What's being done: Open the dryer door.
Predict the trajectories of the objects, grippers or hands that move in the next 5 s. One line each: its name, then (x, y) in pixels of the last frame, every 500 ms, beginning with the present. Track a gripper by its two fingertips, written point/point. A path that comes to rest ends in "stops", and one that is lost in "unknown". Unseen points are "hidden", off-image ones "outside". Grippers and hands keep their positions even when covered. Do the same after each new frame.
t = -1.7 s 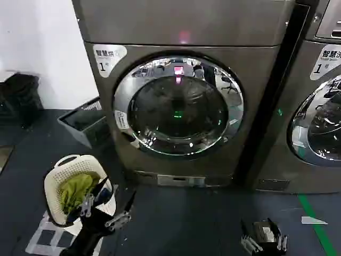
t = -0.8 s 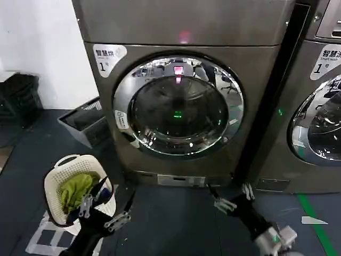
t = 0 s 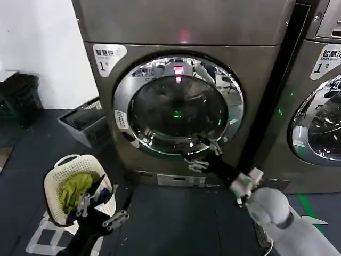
round chrome and glass dryer door: (178, 107) (178, 107) (178, 107) (178, 107) (178, 107) (178, 107) (178, 107) (177, 110) (175, 116) (174, 129) (179, 142)
left gripper: (105, 174)/(133, 189) (105, 174)/(133, 188) (104, 174)/(133, 188) (104, 174)/(133, 188) (104, 175)/(133, 189) (104, 175)/(133, 189) (104, 175)/(133, 189) (100, 173)/(128, 185) (92, 167)/(117, 180) (71, 149)/(92, 162) (77, 140)/(91, 157)
right gripper: (180, 151)/(197, 135) (160, 139)/(178, 124) (146, 134)/(165, 119) (136, 132)/(154, 116) (128, 129)/(145, 114) (120, 128)/(137, 112) (115, 131)/(132, 113) (115, 144)/(128, 124) (118, 161)/(127, 137) (132, 188)/(132, 158) (153, 215)/(146, 180)

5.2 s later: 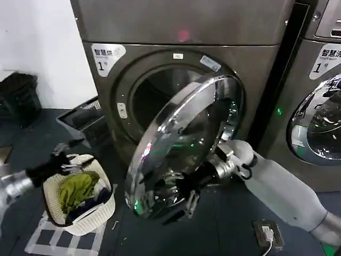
round chrome and glass dryer door: (182, 145) (181, 142) (181, 142) (200, 156) (234, 168) (279, 169) (304, 153) (308, 143) stops
left gripper: (84, 139)/(95, 158) (111, 146)/(117, 172) (136, 151)/(139, 180) (166, 155)/(169, 181) (203, 152)/(207, 181) (241, 150)/(249, 180) (272, 150)/(287, 176) (251, 148)/(270, 169) (199, 145)/(219, 161) (159, 151)/(167, 164) (121, 159)/(114, 171)
right gripper: (162, 223)/(152, 187) (180, 199)/(170, 169) (209, 190)/(201, 163) (254, 199)/(257, 171) outside outside outside outside outside outside outside

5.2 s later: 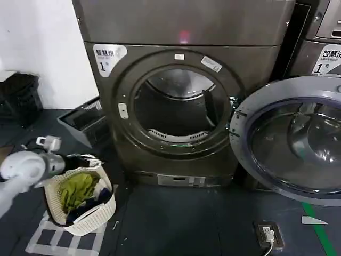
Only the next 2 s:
left gripper: (106, 162)/(93, 173) (90, 165)/(75, 175) (74, 167)/(56, 178) (72, 170)/(54, 181) (70, 173)/(51, 184)

